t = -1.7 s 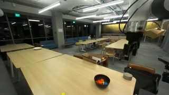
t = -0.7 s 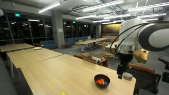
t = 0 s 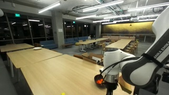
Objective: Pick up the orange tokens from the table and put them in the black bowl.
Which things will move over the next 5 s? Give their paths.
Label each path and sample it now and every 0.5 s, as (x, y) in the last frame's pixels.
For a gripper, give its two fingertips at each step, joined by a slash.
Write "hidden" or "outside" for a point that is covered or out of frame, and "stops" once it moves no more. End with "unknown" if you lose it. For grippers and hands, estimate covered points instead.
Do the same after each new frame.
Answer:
orange token: hidden hidden hidden hidden hidden hidden hidden hidden (96, 82) (100, 76) (99, 78)
gripper: (111, 94)/outside outside outside outside outside outside outside outside (95, 82)/(93, 85) (100, 74)/(97, 76) (103, 75)/(99, 76)

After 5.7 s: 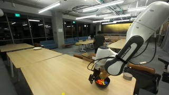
gripper: (98, 79)/(91, 83) (91, 93)/outside outside outside outside outside outside outside outside outside (89, 87)/(86, 90)

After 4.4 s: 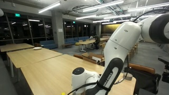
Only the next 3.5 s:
orange token: hidden (87, 90) (94, 79) (100, 77) (100, 80) stops
gripper: outside (87, 90)/(85, 93) (94, 78)/(92, 81) (101, 76)/(98, 78) (104, 77)/(99, 79) (110, 80)/(104, 84) (123, 78)/(117, 83) (133, 70)/(128, 75)

